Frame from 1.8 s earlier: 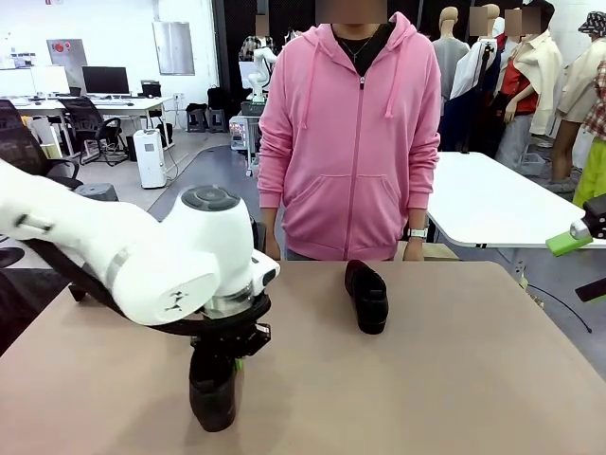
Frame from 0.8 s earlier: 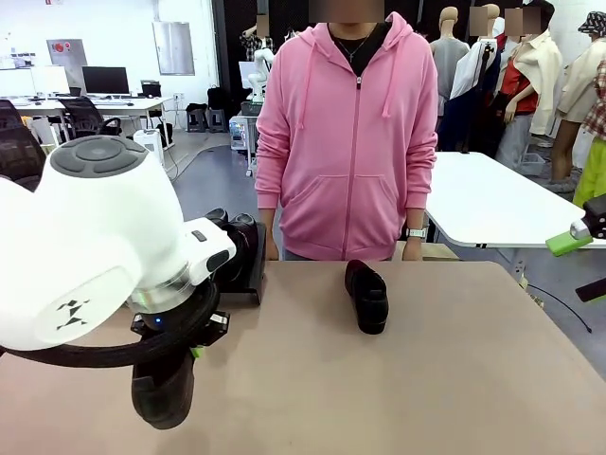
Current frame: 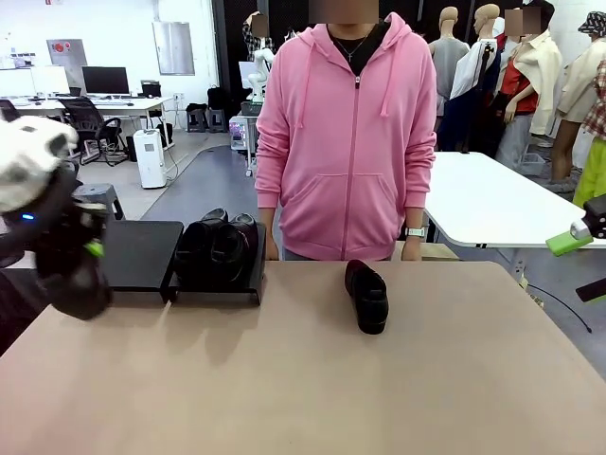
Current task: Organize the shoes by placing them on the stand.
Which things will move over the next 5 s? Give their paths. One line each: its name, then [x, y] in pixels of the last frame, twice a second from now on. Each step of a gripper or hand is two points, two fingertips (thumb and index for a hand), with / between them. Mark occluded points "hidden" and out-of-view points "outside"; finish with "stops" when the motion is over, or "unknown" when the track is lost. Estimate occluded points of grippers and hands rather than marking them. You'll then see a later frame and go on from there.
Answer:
black leather shoe: [78, 260] [68, 248] [59, 236] [66, 231] [89, 226] [102, 229] [112, 235] [119, 240] stops
robot's left gripper: [92, 249]/[90, 250] [74, 237]/[72, 238] [73, 226]/[71, 226] [77, 234]/[75, 234] [103, 222]/[101, 221] [122, 232]/[120, 231] [132, 232]/[120, 230] [124, 226]/[90, 220] [106, 279]/[63, 276] [69, 222]/[51, 240] [75, 229]/[73, 250]

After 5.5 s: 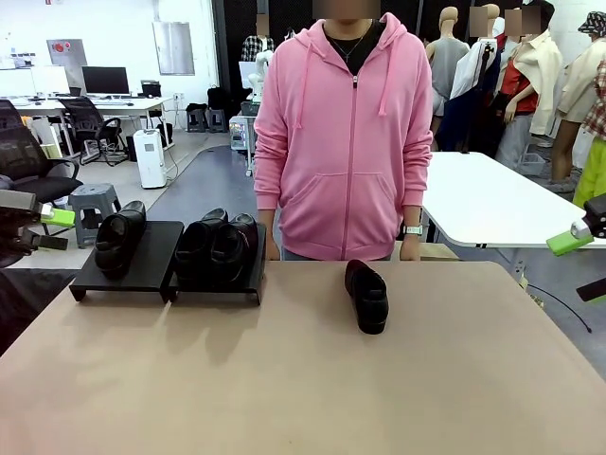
black leather shoe: [367, 297] [367, 297] [367, 297] [367, 297] [367, 297] [367, 297] [367, 297] [367, 297] [367, 297] [379, 303] [409, 318]
robot's right gripper: [579, 298]/[552, 249] [579, 298]/[552, 249] [563, 295]/[528, 250] [437, 278]/[396, 255] [430, 278]/[390, 258] [394, 287]/[354, 289] [373, 276]/[337, 282] [374, 286]/[338, 289] [365, 291]/[345, 292] [357, 294]/[355, 294] [369, 289]/[368, 289]

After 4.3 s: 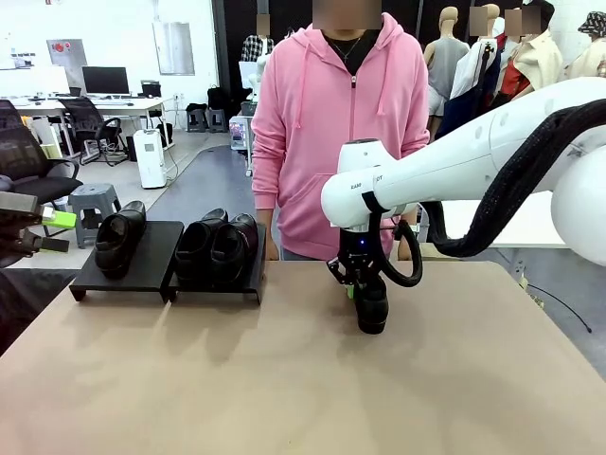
black leather shoe: [367, 297] [397, 312] [427, 327] [421, 343] [362, 361] [308, 372] [277, 364] [274, 369] stops
robot's right gripper: [359, 293]/[352, 294] [359, 293]/[358, 293] [394, 296]/[393, 296] [433, 327]/[431, 327] [403, 348]/[401, 348] [287, 370]/[286, 370] [255, 361]/[253, 361] [262, 362]/[245, 362] [313, 327]/[266, 323] [498, 304]/[442, 273] [556, 309]/[526, 262]

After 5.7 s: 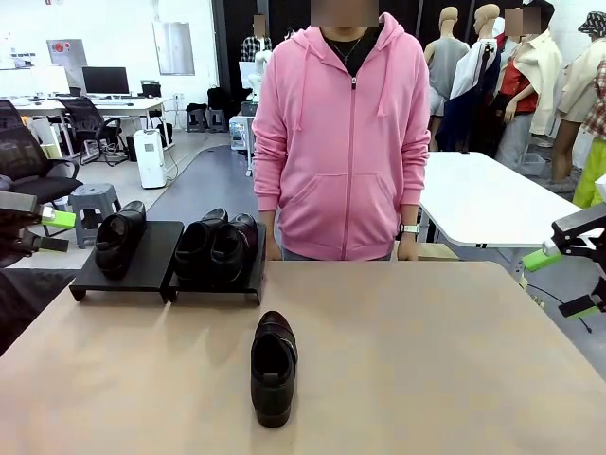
black leather shoe: [274, 369] [274, 369] [274, 369] [274, 369] [274, 369] [274, 369] [274, 369] [274, 369] [262, 354] [234, 318] [206, 282]
robot's left gripper: [72, 223]/[66, 244] [72, 223]/[66, 244] [127, 243]/[112, 260] [273, 320]/[231, 328] [276, 319]/[234, 329] [260, 355]/[212, 366] [272, 361]/[225, 373] [265, 371]/[231, 379] [259, 373]/[248, 375] [258, 371]/[256, 371] [227, 335]/[226, 335]

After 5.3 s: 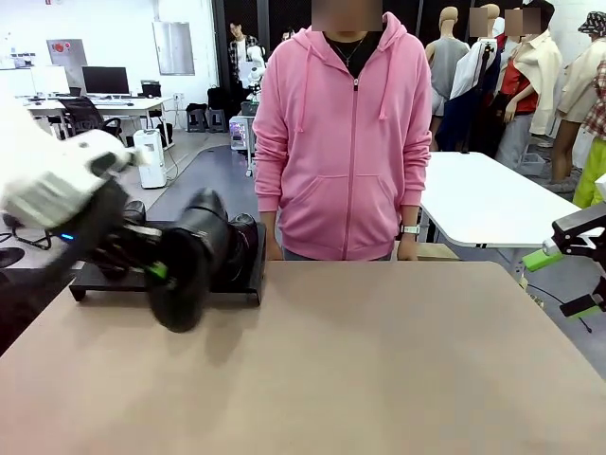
black leather shoe: [189, 261] [149, 252] [109, 243] [93, 219] [140, 210] [150, 223] [156, 235] [152, 241] stops
hand on the right: [398, 263]/[402, 271] [396, 264]/[401, 272] [395, 265]/[400, 273] [393, 265]/[398, 274] [393, 269]/[398, 277] [393, 270]/[397, 278] [391, 269]/[395, 278] [389, 268]/[393, 277] [386, 267]/[390, 276] stops
robot's left gripper: [163, 274]/[161, 275] [52, 264]/[50, 264] [55, 266]/[54, 267] [66, 227]/[65, 228] [121, 217]/[119, 218] [133, 229]/[132, 229] [139, 241]/[137, 241] [143, 236]/[129, 238] [148, 217]/[116, 219] [101, 237]/[72, 247] [56, 219]/[41, 253]

